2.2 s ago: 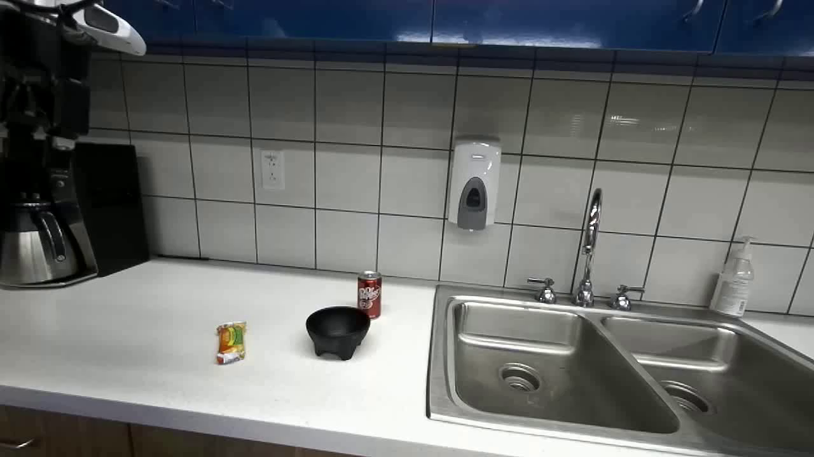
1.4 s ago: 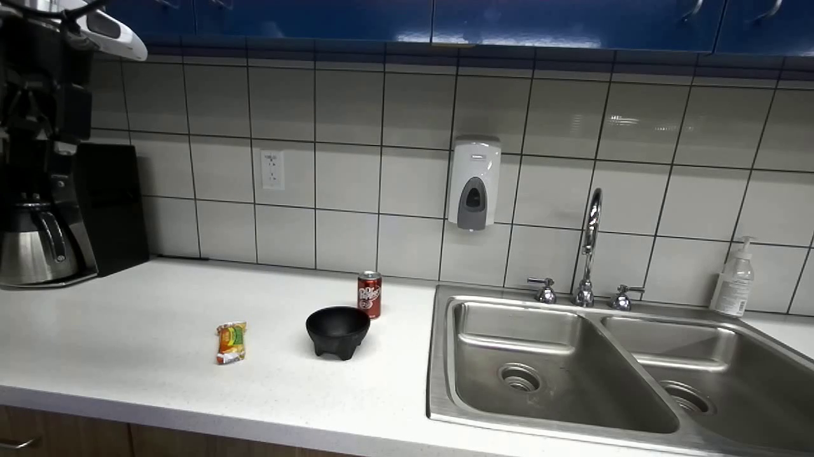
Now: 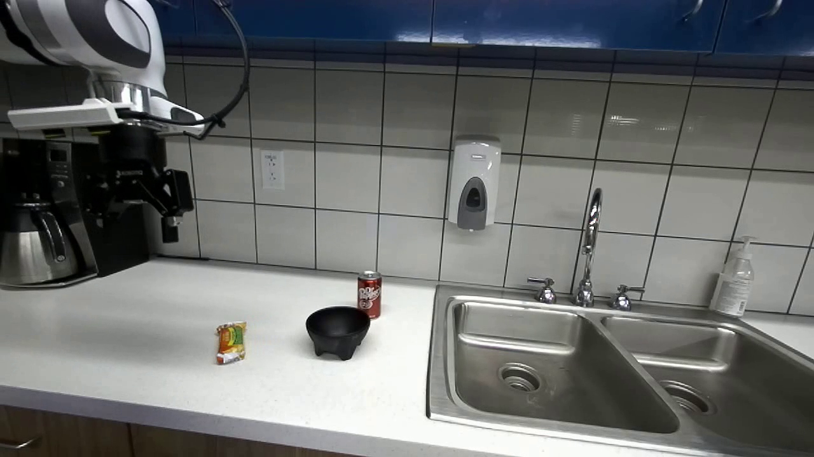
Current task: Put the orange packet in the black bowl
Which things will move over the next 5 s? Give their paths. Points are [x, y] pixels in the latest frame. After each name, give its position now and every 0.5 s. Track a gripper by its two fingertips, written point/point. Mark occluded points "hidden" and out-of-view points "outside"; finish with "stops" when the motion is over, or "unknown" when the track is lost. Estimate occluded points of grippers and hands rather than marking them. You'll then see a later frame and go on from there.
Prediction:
gripper: [171, 241]/[116, 243] [198, 255]/[140, 256] [211, 271]/[152, 274] [223, 290]/[165, 295] [231, 301]/[175, 307] [242, 308]/[188, 315] [249, 316]/[197, 322] [255, 326]/[205, 331] [256, 332]/[206, 337] [254, 338]/[208, 343] [244, 342]/[221, 345]

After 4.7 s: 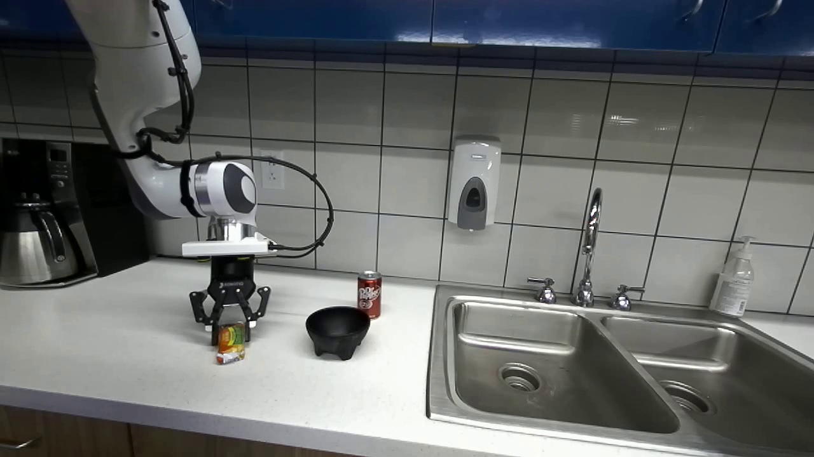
orange snack packet: [230, 343] [230, 343] [233, 323] [242, 305] [263, 296] [285, 297] [305, 298] [316, 304] [323, 312] [326, 321] [328, 326]
gripper: [248, 341]/[216, 345] [244, 342]/[221, 344] [247, 325]/[224, 328] [254, 301]/[232, 304] [278, 298]/[257, 299] [303, 299]/[283, 298] [319, 302]/[299, 300] [331, 307]/[311, 305] [338, 315]/[319, 312] [345, 318]/[312, 312] [347, 315]/[306, 307]

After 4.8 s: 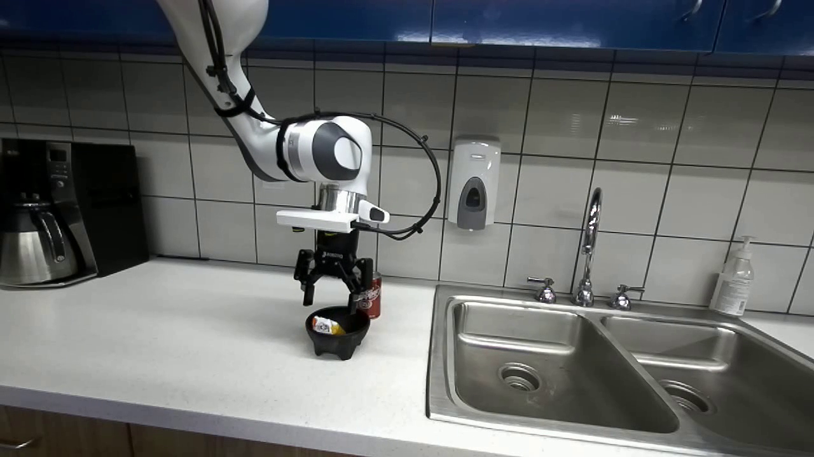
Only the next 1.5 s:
gripper: [350, 315]/[309, 308] [330, 313]/[289, 304] [298, 308]/[255, 297] [261, 319]/[214, 304]

